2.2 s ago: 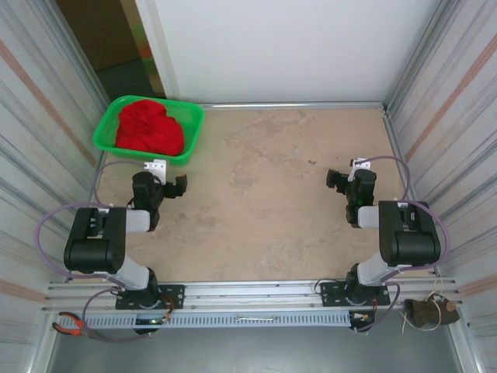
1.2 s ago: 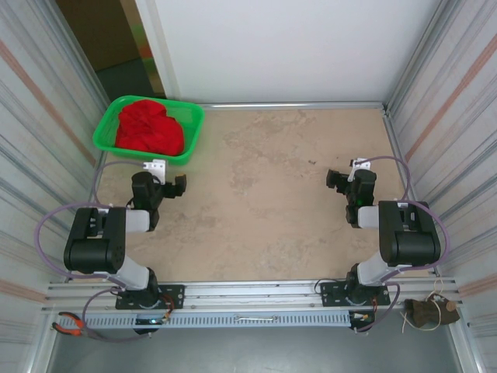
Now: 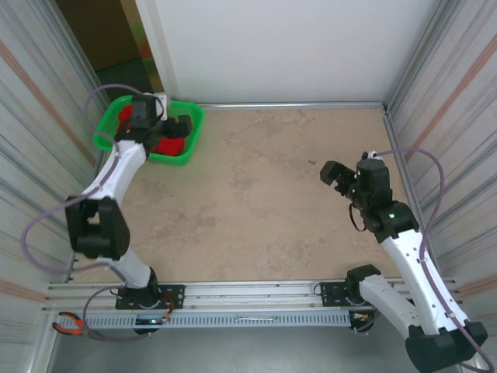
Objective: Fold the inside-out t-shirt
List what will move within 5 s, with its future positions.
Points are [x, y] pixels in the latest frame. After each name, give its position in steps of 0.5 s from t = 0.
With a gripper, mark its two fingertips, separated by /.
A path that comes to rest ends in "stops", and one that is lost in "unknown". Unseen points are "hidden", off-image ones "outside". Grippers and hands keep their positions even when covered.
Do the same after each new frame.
green plastic basket: [149, 130] [151, 130] [190, 140] [254, 156] [278, 165] [303, 173] [340, 153] [340, 151] [340, 151] [357, 148] [370, 147]
red t-shirt: [148, 130] [150, 130] [187, 140] [248, 156] [271, 164] [294, 171] [332, 149] [334, 148] [335, 148] [352, 146] [365, 145]
robot's left gripper: [160, 123]/[187, 123] [189, 135]/[213, 138] [227, 142]/[249, 144] [320, 182]/[339, 191] [251, 157]/[274, 160] [249, 189]/[272, 188] [292, 155]/[313, 154] [229, 161]/[250, 157] [199, 188]/[217, 179] [197, 188]/[212, 178] [196, 192]/[212, 182]
robot's right gripper: [329, 167]/[354, 181] [333, 189]/[359, 202] [339, 189]/[366, 203] [343, 185]/[370, 201] [334, 180]/[361, 195] [323, 178]/[349, 193] [332, 181]/[357, 197] [285, 160]/[312, 168] [261, 145]/[286, 150] [305, 127]/[326, 137] [301, 118]/[324, 128]

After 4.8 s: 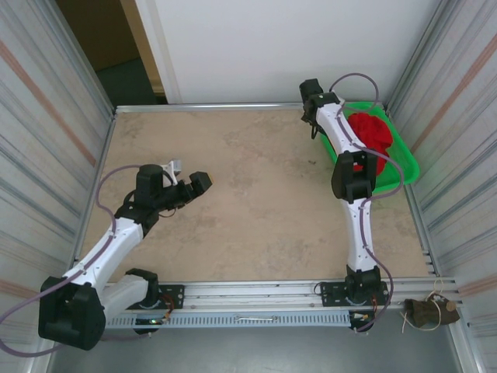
green plastic basket: [367, 147] [374, 146] [380, 146] [386, 144] stops
red t-shirt: [363, 145] [368, 145] [373, 145] [380, 144] [381, 144] [378, 145] [358, 133] [338, 120] [304, 127] [238, 154] [242, 175]
robot's left gripper: [197, 191]/[212, 181] [199, 194]/[215, 183] [223, 174]/[239, 151] [249, 168]/[266, 145] [253, 166]/[270, 144] [241, 159]/[256, 135] [236, 162]/[250, 140] [207, 181]/[222, 162] [186, 200]/[206, 185] [178, 200]/[199, 186] [172, 200]/[194, 187]
robot's right gripper: [315, 120]/[335, 132] [276, 122]/[301, 130] [300, 134]/[323, 142] [317, 123]/[339, 133] [312, 114]/[334, 126] [371, 117]/[389, 137] [370, 145]/[374, 150] [367, 91]/[368, 92] [276, 83]/[277, 83] [259, 114]/[268, 119] [281, 178]/[300, 185]

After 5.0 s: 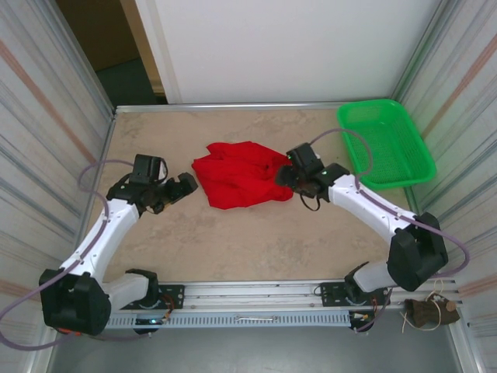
red t-shirt: [242, 175] [241, 175] [265, 169] [286, 172] [297, 178] [293, 163] [291, 162] [290, 172] [288, 182] stops
robot's left gripper: [172, 200]/[194, 187] [171, 206]/[194, 193] [176, 193]/[199, 181] [194, 188]/[215, 177] [233, 180]/[253, 171] [238, 164]/[238, 163] [170, 80]/[171, 80] [179, 143]/[193, 129] [255, 206]/[275, 209] [307, 224]/[325, 234] [318, 224]/[333, 234]
robot's right gripper: [282, 178]/[301, 185] [250, 200]/[264, 203] [268, 161]/[268, 161] [310, 134]/[311, 134] [336, 166]/[336, 167] [346, 130]/[346, 130] [351, 88]/[351, 88] [323, 111]/[323, 111] [321, 105]/[321, 105] [327, 103]/[327, 103] [328, 101]/[328, 101]

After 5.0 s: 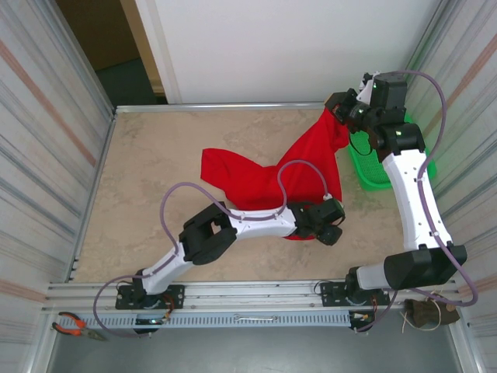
red t-shirt: [289, 182] [291, 165] [293, 149] [280, 138] [272, 138] [245, 115] [247, 140] [250, 164] [251, 174] [249, 174] [237, 176]
robot's left gripper: [318, 224]/[333, 234] [320, 227]/[320, 227] [241, 126]/[242, 126] [173, 102]/[174, 102] [152, 79]/[152, 79] [153, 53]/[154, 52] [155, 106]/[156, 105] [179, 208]/[190, 202] [188, 168]/[205, 160] [193, 173]/[209, 165] [193, 206]/[206, 194]
robot's right gripper: [328, 101]/[328, 101] [333, 100]/[333, 100] [365, 85]/[365, 85] [380, 80]/[380, 81] [377, 71]/[377, 71] [317, 41]/[317, 41] [325, 112]/[325, 112] [319, 203]/[330, 213] [309, 187]/[319, 196] [301, 197]/[310, 205] [291, 159]/[298, 167]

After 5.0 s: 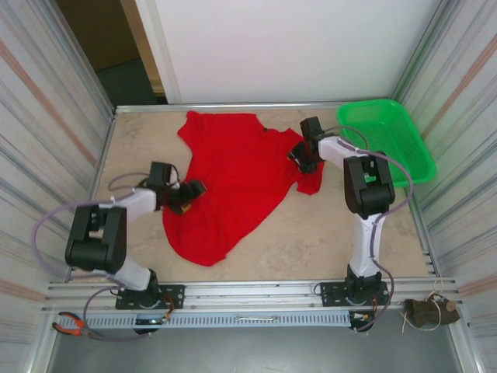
red t-shirt: [237, 176] [241, 195] [241, 195] [241, 195] [240, 186] [240, 186] [249, 178] [252, 175] [252, 175] [252, 175] [254, 170]
robot's left gripper: [192, 205]/[205, 193] [167, 173]/[182, 157] [189, 187]/[205, 176] [201, 187]/[217, 176] [186, 165]/[202, 152] [180, 212]/[197, 200] [179, 225]/[197, 216] [206, 228]/[220, 230] [221, 236]/[231, 240] [227, 232]/[227, 232] [224, 192]/[224, 192]
robot's right gripper: [291, 160]/[298, 168] [298, 147]/[308, 155] [291, 202]/[306, 209] [282, 191]/[287, 193] [288, 157]/[297, 161] [261, 200]/[273, 204] [276, 183]/[286, 189] [292, 176]/[304, 183] [313, 210]/[330, 220] [309, 215]/[325, 225] [285, 227]/[299, 230]

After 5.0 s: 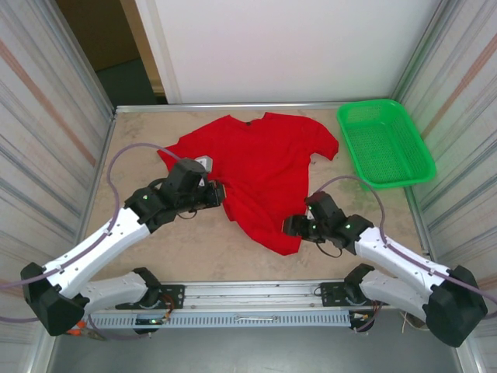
red t-shirt: [254, 170] [254, 170] [253, 170] [251, 156] [249, 160] [243, 181] [243, 184] [244, 183] [244, 182] [251, 165] [276, 100]
robot's left gripper: [224, 192]/[224, 192] [218, 191]/[218, 191] [213, 189]/[214, 189] [185, 146]/[185, 146] [174, 115]/[174, 114] [186, 197]/[186, 197] [175, 195]/[175, 195] [175, 193]/[175, 193] [175, 193]/[175, 193] [163, 138]/[163, 138] [110, 52]/[110, 52]
robot's right gripper: [285, 227]/[300, 230] [288, 245]/[304, 246] [283, 248]/[295, 249] [299, 182]/[300, 182] [325, 140]/[325, 140] [284, 180]/[284, 180] [267, 186]/[282, 188] [271, 194]/[283, 195] [271, 193]/[276, 193] [305, 130]/[305, 130] [424, 76]/[424, 76]

